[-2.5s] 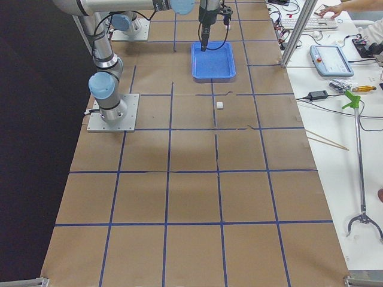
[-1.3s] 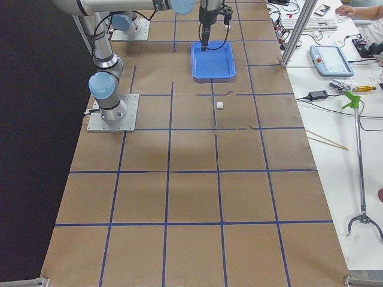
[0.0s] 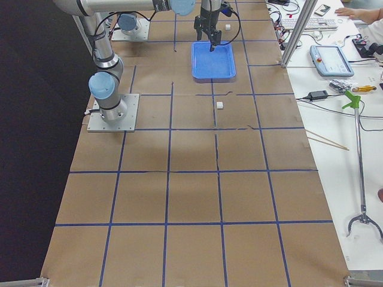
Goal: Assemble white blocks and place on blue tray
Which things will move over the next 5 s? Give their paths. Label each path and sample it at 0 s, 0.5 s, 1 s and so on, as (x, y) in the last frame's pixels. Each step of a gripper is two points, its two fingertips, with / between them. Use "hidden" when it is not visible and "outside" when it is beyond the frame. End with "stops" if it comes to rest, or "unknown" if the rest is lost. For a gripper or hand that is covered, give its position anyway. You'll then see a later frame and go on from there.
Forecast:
white block: (227, 27) (227, 27) hidden hidden hidden hidden (224, 30) (218, 46) (213, 57) (211, 58) hidden
robot's left gripper: outside/(217, 6) (224, 15)/(224, 21) (225, 23)/(225, 29) (227, 25)/(228, 31) (229, 28)/(229, 31) (229, 26)/(229, 29) (225, 33)/(222, 36) (219, 48)/(214, 49) (216, 59)/(211, 59) (214, 59)/(209, 59) (214, 59)/(206, 59)
robot's right gripper: (199, 42)/(213, 51) (204, 50)/(223, 53) (215, 66)/(234, 66) (217, 74)/(235, 74) (215, 82)/(232, 83) (211, 92)/(227, 91) (212, 104)/(228, 103) (212, 106)/(228, 105) (212, 105)/(227, 103) (215, 105)/(225, 104) (218, 105)/(224, 104)

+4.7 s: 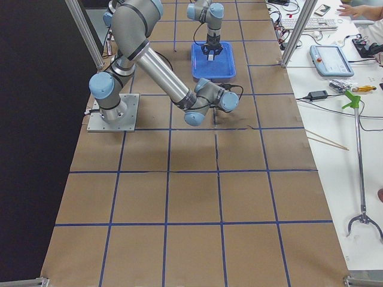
robot's left gripper: (213, 60)/(208, 60) (217, 57)/(206, 57) (217, 36)/(203, 36) (211, 9)/(198, 12) outside/(197, 1) outside stops
robot's right gripper: (217, 105)/(224, 104) (220, 105)/(225, 104) (222, 95)/(229, 95) (217, 77)/(223, 76) (215, 60)/(221, 61) (213, 56)/(218, 56) (213, 61)/(218, 61) (211, 62)/(217, 63) stops

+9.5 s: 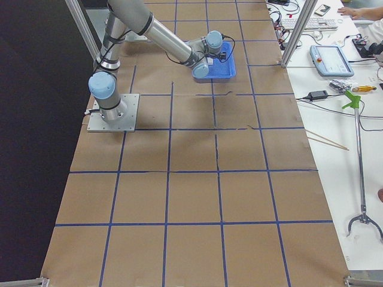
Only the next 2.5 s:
robot's right gripper: (207, 58)/(220, 60) (207, 51)/(220, 58) (208, 42)/(216, 53) (206, 37)/(209, 48) (199, 36)/(200, 47) (200, 36)/(200, 48)

